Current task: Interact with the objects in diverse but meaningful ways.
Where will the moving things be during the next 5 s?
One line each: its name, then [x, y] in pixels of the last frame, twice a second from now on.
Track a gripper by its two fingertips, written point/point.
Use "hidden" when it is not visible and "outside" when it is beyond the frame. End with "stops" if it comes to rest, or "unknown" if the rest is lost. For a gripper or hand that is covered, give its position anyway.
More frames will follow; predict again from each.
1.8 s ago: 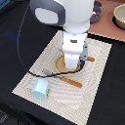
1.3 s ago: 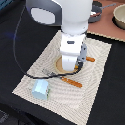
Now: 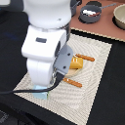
light blue milk carton: [41, 89] [41, 89] [41, 89] [41, 89] [41, 89] hidden hidden hidden [72, 33] [76, 25] [79, 18]
gripper: [53, 77]/[60, 59] [42, 85]/[50, 66] [37, 89]/[45, 69] [36, 92]/[44, 72] [37, 93]/[44, 74] [37, 93]/[44, 76] [38, 91]/[43, 80] [45, 82]/[50, 70] [63, 50]/[63, 39] [78, 25]/[74, 17] [84, 16]/[77, 10]

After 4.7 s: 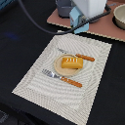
light blue milk carton: [79, 20] [79, 17] [79, 14] [77, 19] [75, 25] [74, 27] [74, 29] [73, 32] [72, 35] [71, 39] [71, 39]
gripper: [81, 21]/[76, 13] [84, 15]/[77, 9] [84, 13]/[76, 8] [82, 19]/[74, 14] [79, 26]/[72, 21] [79, 27]/[72, 23] [79, 29]/[72, 24] [78, 32]/[71, 27] [77, 35]/[69, 30] [77, 39]/[66, 31] [81, 34]/[69, 26]

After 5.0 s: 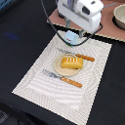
gripper: [81, 34]/[69, 26] [86, 22]/[72, 15] [83, 28]/[70, 20] [71, 42]/[60, 32] [65, 48]/[56, 36] [65, 48]/[57, 36] [61, 51]/[58, 38] [60, 53]/[57, 39] [58, 53]/[58, 40] [55, 53]/[60, 40] [55, 48]/[63, 36]

